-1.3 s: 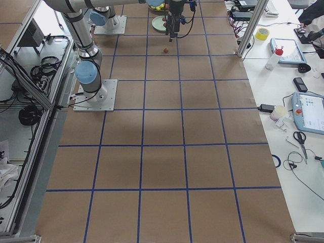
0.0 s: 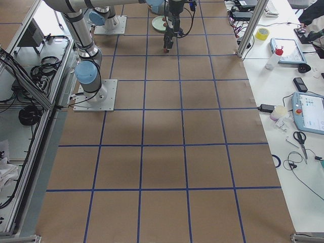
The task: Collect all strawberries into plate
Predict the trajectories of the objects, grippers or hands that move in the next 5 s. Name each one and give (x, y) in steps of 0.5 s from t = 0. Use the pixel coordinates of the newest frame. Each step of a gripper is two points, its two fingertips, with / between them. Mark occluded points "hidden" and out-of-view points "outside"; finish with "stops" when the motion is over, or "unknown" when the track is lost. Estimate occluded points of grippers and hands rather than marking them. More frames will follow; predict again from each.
small red strawberry: (166, 50) (165, 40) (165, 30) (165, 24) stops
robot's left gripper: (164, 47)/(166, 51) (166, 47)/(168, 49) (172, 36)/(172, 39) (173, 19)/(173, 21) (169, 15)/(169, 17) (166, 16)/(166, 19) (172, 6)/(171, 12) outside outside outside outside

